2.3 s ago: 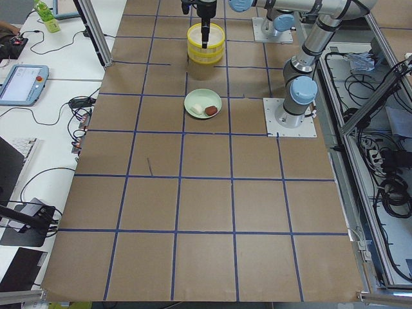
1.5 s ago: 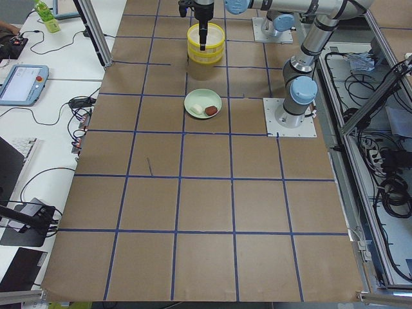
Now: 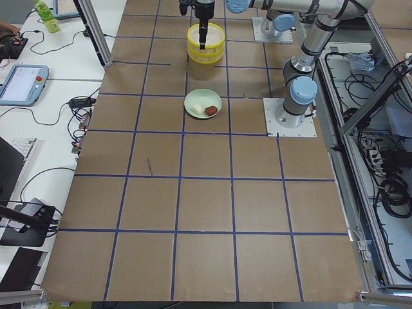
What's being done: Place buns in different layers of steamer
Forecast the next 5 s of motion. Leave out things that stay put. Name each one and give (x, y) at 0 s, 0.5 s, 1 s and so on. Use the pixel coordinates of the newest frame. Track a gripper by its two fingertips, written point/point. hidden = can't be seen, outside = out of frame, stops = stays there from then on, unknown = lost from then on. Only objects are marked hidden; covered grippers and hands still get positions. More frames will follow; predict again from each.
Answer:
robot's left gripper: (202, 50)/(203, 38) (202, 48)/(203, 37) (203, 49)/(204, 37) (203, 49)/(204, 38) (203, 51)/(203, 40) (203, 53)/(204, 41) (204, 68)/(205, 56) (192, 94)/(195, 82) (194, 107)/(198, 95) (196, 111)/(200, 99) (195, 110)/(199, 99)
robot's right gripper: outside outside outside outside outside outside outside outside outside outside (192, 19)/(192, 10)

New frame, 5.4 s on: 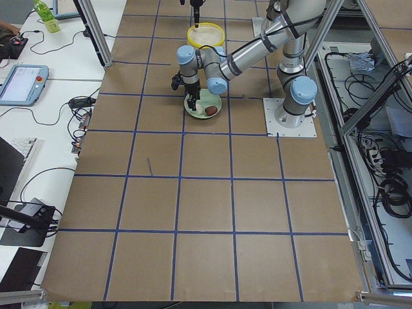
white bun: (196, 109) (195, 107) (193, 105) (193, 90) (192, 70) (190, 56) (188, 44) (190, 45) (192, 46) (192, 46) hidden
yellow steamer layer with white liner: (206, 39) (205, 39) (203, 39) (200, 28) (196, 15) hidden hidden hidden hidden hidden hidden
robot's left gripper: (195, 110)/(199, 100) (196, 111)/(199, 102) (195, 106)/(196, 104) (187, 91)/(187, 90) (190, 68)/(191, 67) (192, 56)/(193, 55) (189, 44)/(189, 43) (191, 39)/(191, 37) (199, 38)/(197, 31) (191, 44)/(191, 31) (184, 69)/(186, 56)
robot's right gripper: (197, 28)/(197, 20) (202, 29)/(202, 21) (203, 28)/(203, 25) (204, 24)/(204, 24) (200, 10)/(200, 9) outside outside stops

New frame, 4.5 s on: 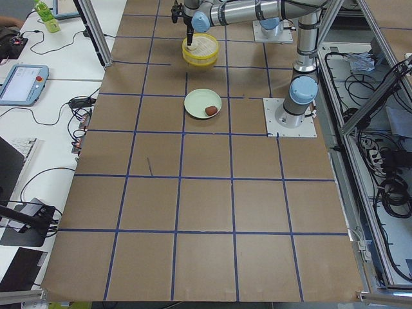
brown bun: (211, 111) (211, 111) (211, 111) (211, 111) (211, 111) (211, 111) (208, 108) (205, 104) (196, 74) (195, 61) (196, 57)
yellow steamer layer with white liner: hidden hidden hidden (192, 20) (196, 32) (197, 37) (198, 38) (199, 39) stops
robot's left gripper: (189, 45)/(190, 33) (184, 71)/(187, 58) (196, 94)/(194, 80) (207, 106)/(202, 95) (210, 112)/(204, 101) (212, 115)/(207, 104) (212, 113)/(211, 109) (206, 106)/(205, 105) (195, 77)/(195, 76) (195, 57)/(195, 56) (196, 57)/(196, 56)
robot's right gripper: outside outside outside (191, 7)/(191, 6) (196, 21)/(196, 20) (197, 25)/(197, 24) (197, 26)/(197, 25) (198, 27)/(198, 26) stops

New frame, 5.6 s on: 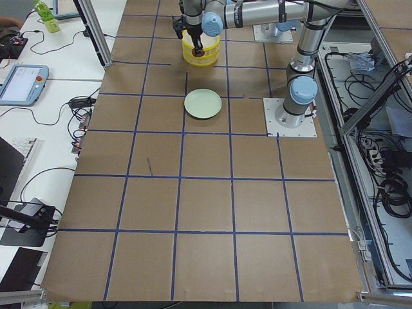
brown bun: (198, 52) (196, 45) (194, 37) (194, 34) (196, 32) (194, 34) stops
robot's left gripper: (198, 54)/(198, 53) (195, 49)/(194, 48) (193, 39)/(192, 38) (198, 35)/(195, 29) (200, 36)/(194, 23) (197, 38)/(193, 25) (184, 47)/(187, 34) (195, 53)/(197, 39) (200, 54)/(202, 41) (204, 56)/(205, 43) (204, 56)/(205, 43)
robot's right gripper: (200, 30)/(200, 28) (195, 21)/(196, 12) outside outside outside outside outside outside stops

